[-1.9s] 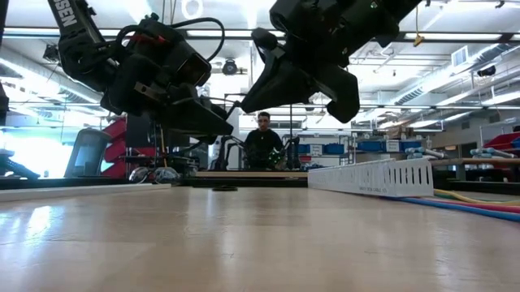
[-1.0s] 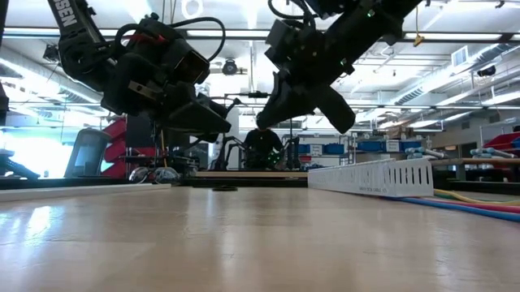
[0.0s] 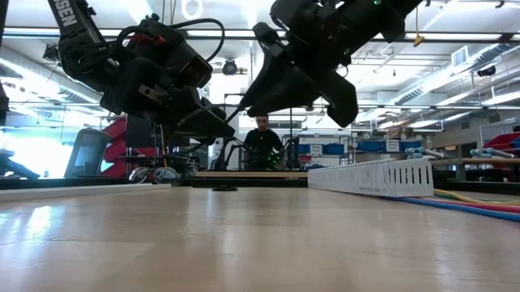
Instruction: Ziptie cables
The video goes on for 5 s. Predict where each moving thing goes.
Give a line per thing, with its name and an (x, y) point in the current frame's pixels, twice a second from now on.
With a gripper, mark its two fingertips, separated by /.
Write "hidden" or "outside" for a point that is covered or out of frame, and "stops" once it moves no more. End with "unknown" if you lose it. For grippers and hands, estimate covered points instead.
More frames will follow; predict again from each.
black zip tie: (210, 130) (210, 132) (210, 130) (219, 119) (220, 118) (216, 122) (192, 101) (180, 82) (178, 90) (177, 96) (175, 102)
robot's left gripper: (231, 132)/(231, 132) (231, 137)/(231, 137) (232, 136)/(232, 136) (231, 124)/(231, 124) (233, 139)/(233, 139) (235, 146)/(235, 146) (205, 107)/(205, 107) (202, 77)/(202, 77) (201, 108)/(201, 108) (201, 109)/(201, 109) (198, 116)/(198, 116)
robot's right gripper: (248, 113)/(242, 106) (242, 124)/(238, 119) (242, 122)/(242, 122) (253, 133)/(253, 133) (259, 140)/(256, 134) (287, 116)/(286, 105) (409, 124)/(408, 123) (474, 127)/(458, 136) outside/(479, 176) outside outside

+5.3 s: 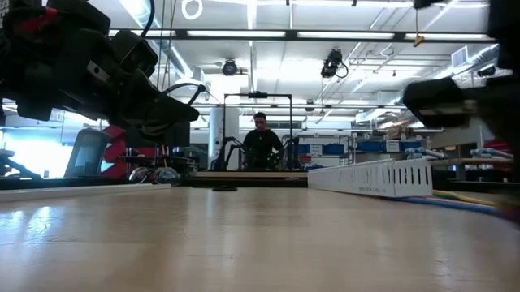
black zip tie: (175, 105) (168, 100) (167, 100) (170, 97) (182, 90) (194, 91) (200, 108) (209, 129) (215, 150) (215, 154) (220, 143)
bundle of colored cables: (476, 204) (468, 143) (446, 114) (398, 122) (350, 140) (315, 153) (300, 161) (297, 172) (295, 185) (294, 189) (298, 187)
white slotted cable duct: (370, 178) (376, 171) (375, 161) (356, 172) (349, 176) (344, 177) (337, 177) stops
robot's left gripper: (196, 114)/(196, 114) (187, 109)/(187, 109) (187, 110)/(187, 110) (191, 110)/(191, 110) (207, 89)/(207, 89) (220, 90)/(220, 90) (226, 125)/(226, 125) (227, 138)/(227, 138) (220, 163)/(220, 163) (219, 167)/(219, 168) (228, 142)/(228, 143)
robot's right gripper: outside (447, 58)/(447, 58) (438, 6)/(438, 6) outside (262, 79)/(262, 79) (230, 107)/(230, 106) (205, 104)/(204, 103) (237, 140)/(232, 134) (259, 171)/(256, 165) (328, 143)/(325, 141) (323, 80)/(323, 84)

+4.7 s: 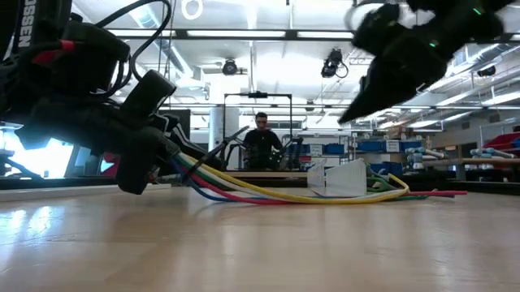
black zip tie: (215, 154) (223, 136) (225, 131) (230, 127) (229, 126) (227, 128) (226, 130) (225, 132) (222, 135) (220, 137) (226, 144)
bundle of colored cables: (294, 189) (301, 185) (303, 181) (305, 178) (305, 177) (305, 177) (305, 177) (303, 177) (292, 175) (282, 172) (283, 182)
white slotted cable duct: (337, 178) (339, 178) (339, 178) (339, 178) (339, 178) (339, 178) (339, 178) (337, 178) (325, 177) (314, 177) (318, 177)
robot's left gripper: (220, 164)/(220, 164) (230, 142)/(230, 142) (237, 132)/(238, 132) (243, 130)/(243, 130) (244, 130)/(244, 130) (243, 135)/(243, 135) (242, 136)/(242, 136) (242, 135)/(243, 136) (236, 139)/(239, 143) (223, 127)/(224, 126) (217, 155)/(216, 162)
robot's right gripper: (339, 119)/(338, 120) (290, 94)/(289, 100) (238, 108)/(236, 116) (236, 112)/(234, 118) (239, 127)/(238, 134) (243, 110)/(240, 118) (239, 112)/(236, 118) (232, 114)/(232, 114) (233, 122)/(233, 122) (230, 126)/(230, 126) (231, 130)/(231, 130)

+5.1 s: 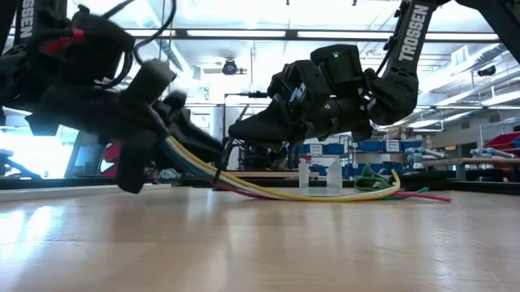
black zip tie: (227, 146) (232, 144) (231, 144) (231, 144) (231, 144) (230, 147) (255, 143) (279, 139) (297, 134) (287, 126) (286, 130)
bundle of colored cables: (284, 184) (302, 188) (305, 190) (305, 190) (305, 190) (305, 191) (317, 189) (330, 186) (339, 182) stops
white slotted cable duct: (320, 177) (331, 177) (331, 177) (331, 177) (331, 177) (331, 177) (337, 176) (343, 174) (348, 173) stops
robot's left gripper: (223, 148)/(221, 157) (218, 141)/(214, 156) (199, 125)/(198, 138) (165, 124)/(171, 131) (171, 135)/(166, 130) (166, 149)/(161, 144) (199, 159)/(196, 158) (209, 116)/(209, 115) (157, 92)/(155, 87) (160, 128)/(158, 124) (178, 144)/(175, 138)
robot's right gripper: (231, 129)/(231, 130) (231, 130)/(231, 130) (231, 130)/(231, 130) (232, 130)/(232, 130) (232, 130)/(232, 130) (232, 133)/(232, 133) (251, 138)/(251, 138) (306, 130)/(306, 130) (305, 127)/(305, 127) (284, 105)/(284, 105) (284, 109)/(284, 109)

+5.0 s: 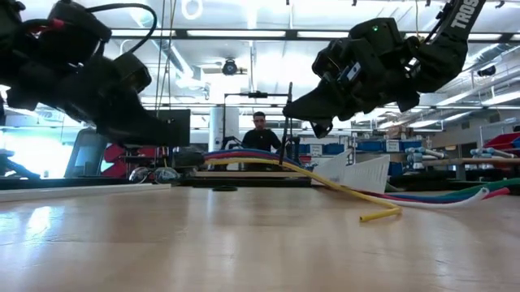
black zip tie: (286, 130) (286, 130) (288, 134) (289, 139) (296, 152) (280, 169) (260, 186) (254, 192) (255, 193) stops
bundle of colored cables: (336, 180) (336, 180) (336, 181) (335, 182) (314, 183) (307, 183) (303, 183) (301, 185) (299, 189) stops
white slotted cable duct: (350, 173) (350, 173) (349, 174) (347, 174) (326, 175) (318, 176) (312, 176) (310, 176) (313, 176) (334, 176) (350, 177)
robot's left gripper: (178, 143)/(176, 136) (179, 158)/(177, 150) (195, 164)/(194, 161) (194, 157)/(194, 156) (169, 144)/(169, 143) (170, 127)/(169, 126) (174, 119)/(174, 118) (170, 126)/(170, 126) (170, 145)/(170, 144) (173, 149)/(173, 149) (172, 150)/(172, 150)
robot's right gripper: (284, 109)/(284, 109) (285, 109)/(285, 109) (285, 110)/(285, 110) (289, 128)/(289, 128) (302, 147)/(302, 147) (348, 160)/(348, 160) (323, 114)/(323, 114) (330, 148)/(330, 148) (320, 113)/(320, 113) (341, 175)/(341, 175) (381, 137)/(381, 137)

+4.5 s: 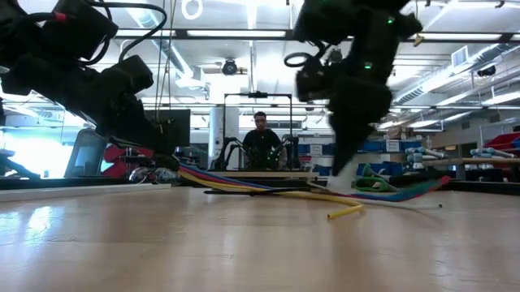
black zip tie: (258, 191) (259, 192) (260, 192) (259, 192) (259, 192) (259, 192) (260, 192) (270, 181) (301, 176) (295, 172) (289, 167)
bundle of colored cables: (297, 190) (298, 189) (299, 188) (298, 189) (298, 190) (297, 191) (297, 191) (283, 192) stops
white slotted cable duct: (333, 176) (349, 177) (366, 178) (372, 180) (377, 181) stops
robot's left gripper: (173, 149)/(173, 149) (172, 151)/(172, 150) (180, 137)/(180, 137) (182, 133)/(182, 133) (174, 148)/(174, 148) (175, 148)/(175, 148) (174, 150)/(174, 150) (158, 169)/(158, 169) (181, 132)/(181, 132) (208, 107)/(208, 105) (277, 129)/(280, 129)
robot's right gripper: (332, 175)/(332, 175) (388, 140)/(388, 140) (357, 177)/(357, 177) (317, 147)/(317, 147) (264, 149)/(264, 148) (207, 192)/(207, 183) (218, 207)/(218, 207) (276, 175)/(276, 175) (330, 144)/(330, 144) (304, 116)/(304, 116) (300, 112)/(300, 112)

